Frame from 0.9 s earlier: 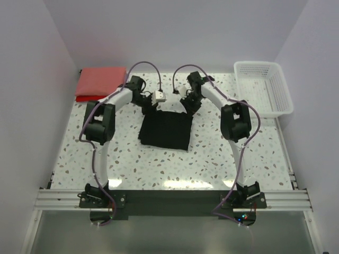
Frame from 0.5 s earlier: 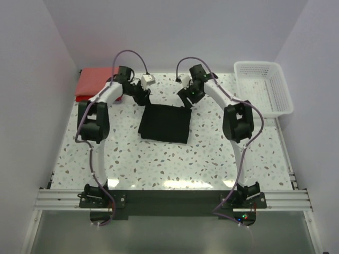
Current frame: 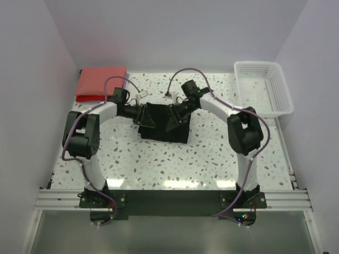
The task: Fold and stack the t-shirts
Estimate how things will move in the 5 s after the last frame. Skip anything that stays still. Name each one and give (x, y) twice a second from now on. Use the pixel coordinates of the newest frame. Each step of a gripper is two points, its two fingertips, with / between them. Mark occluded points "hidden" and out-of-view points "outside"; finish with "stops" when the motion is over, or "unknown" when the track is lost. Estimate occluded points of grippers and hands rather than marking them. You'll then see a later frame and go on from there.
folded black t-shirt: (165, 123) (164, 122) (166, 121) (167, 120) (167, 120) (168, 119) (168, 117) (162, 112) (150, 97) (137, 83) (130, 76)
robot's left gripper: (154, 126)/(156, 126) (151, 133)/(153, 131) (130, 122)/(134, 120) (119, 124)/(127, 120) (121, 128)/(131, 123) (137, 126)/(146, 119) (145, 123)/(152, 114) (152, 113)/(154, 108) (148, 97)/(148, 97) (135, 73)/(135, 73) (124, 65)/(125, 66)
robot's right gripper: (167, 131)/(170, 130) (178, 137)/(181, 138) (179, 126)/(183, 124) (141, 136)/(145, 128) (150, 140)/(152, 133) (154, 132)/(154, 132) (148, 126)/(148, 125) (145, 117)/(145, 117) (148, 114)/(158, 103) (170, 105)/(183, 94) (171, 106)/(184, 95)

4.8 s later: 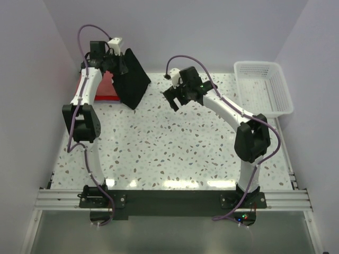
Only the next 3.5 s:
folded black t-shirt: (131, 79) (126, 67) (118, 64) (112, 69) (107, 72) (103, 77) stops
robot's left gripper: (126, 69)/(127, 69) (120, 58)/(121, 58) (112, 55)/(114, 55) (105, 60)/(106, 60) (95, 63)/(96, 63) (80, 62)/(90, 64) (60, 56)/(79, 58) (112, 65)/(128, 71)
robot's right gripper: (171, 106)/(184, 95) (172, 107)/(184, 96) (172, 107)/(184, 96) (171, 107)/(183, 96) (169, 105)/(182, 95) (169, 105)/(181, 95) (172, 111)/(184, 101) (187, 107)/(201, 99)

